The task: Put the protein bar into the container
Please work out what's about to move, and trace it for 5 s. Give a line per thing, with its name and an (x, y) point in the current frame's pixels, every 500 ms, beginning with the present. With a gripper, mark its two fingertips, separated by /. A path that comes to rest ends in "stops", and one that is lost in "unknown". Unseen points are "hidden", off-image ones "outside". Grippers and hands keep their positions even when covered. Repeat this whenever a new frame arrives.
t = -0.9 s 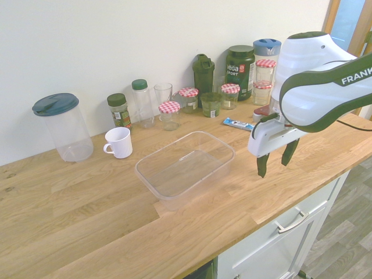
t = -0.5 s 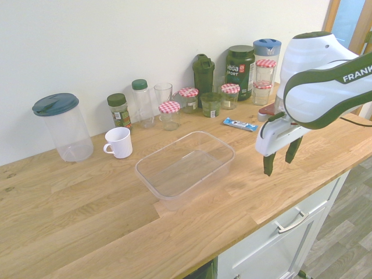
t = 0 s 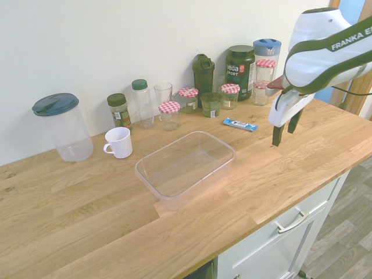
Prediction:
robot gripper: (276, 145)/(291, 133) (265, 131)/(275, 118) (257, 129)/(266, 117) (254, 132)/(263, 119) (248, 133)/(256, 120) (242, 134)/(250, 121) (240, 133)/(249, 121) (237, 131)/(246, 120) (234, 129)/(243, 119) (235, 129)/(242, 120) (235, 128)/(240, 121)

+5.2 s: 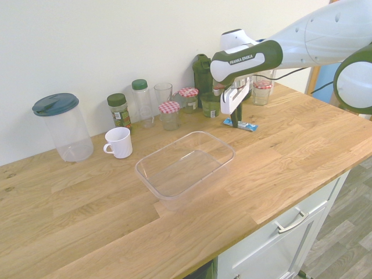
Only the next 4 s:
blue and white protein bar: (241, 124) (242, 123) (234, 110) (218, 154) (204, 158) (191, 165) (190, 167) (186, 170) (183, 180)
robot gripper: (235, 127)/(239, 121) (236, 125)/(240, 119) (228, 113)/(234, 105) (208, 157)/(213, 147) (195, 162)/(199, 152) (182, 169)/(187, 158) (182, 171)/(186, 160) (178, 173)/(183, 162) (176, 177)/(184, 160)

